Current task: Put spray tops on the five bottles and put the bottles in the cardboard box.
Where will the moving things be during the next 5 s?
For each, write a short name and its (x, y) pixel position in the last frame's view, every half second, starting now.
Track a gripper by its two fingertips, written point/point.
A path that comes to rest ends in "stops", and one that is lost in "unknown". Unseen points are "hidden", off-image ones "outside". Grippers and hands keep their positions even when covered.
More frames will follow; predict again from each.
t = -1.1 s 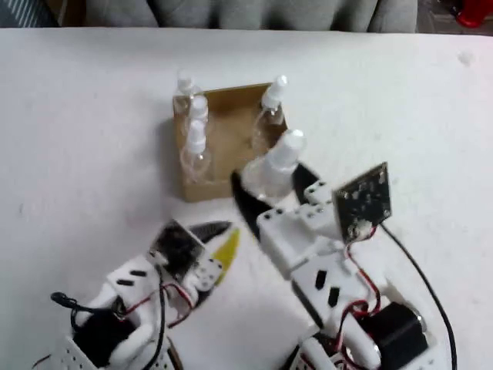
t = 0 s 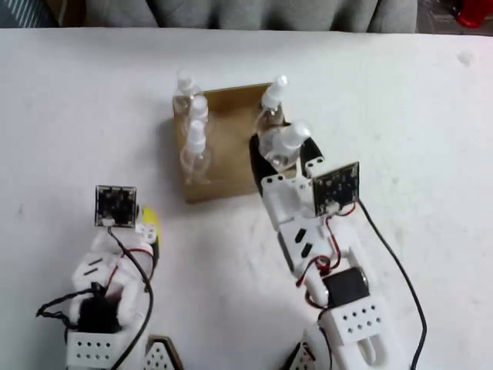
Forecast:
clear spray bottle: (281, 149) (286, 135) (283, 136) (278, 137) (275, 138) (272, 140) (271, 140) (273, 140) (275, 143) stops
right gripper: (253, 134)/(301, 132) (264, 116)/(298, 111) (262, 122)/(299, 118) (257, 127)/(293, 123) (255, 130)/(290, 125) (254, 134)/(288, 128) (253, 136)/(289, 129) (251, 137)/(294, 129) (249, 137)/(297, 129) (252, 137)/(302, 128) (265, 149)/(316, 141)

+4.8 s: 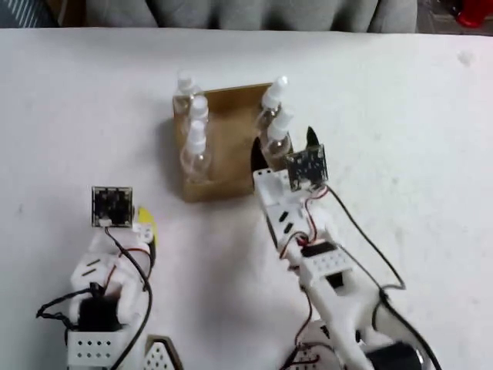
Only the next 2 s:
left gripper: (132, 207)/(140, 206) (132, 207)/(140, 206) (132, 207)/(140, 206) (135, 227)/(143, 226) (138, 247)/(145, 247)
right gripper: (257, 136)/(310, 126) (278, 168)/(324, 163) (298, 200)/(339, 199) (300, 229)/(330, 226) (303, 257)/(320, 254)

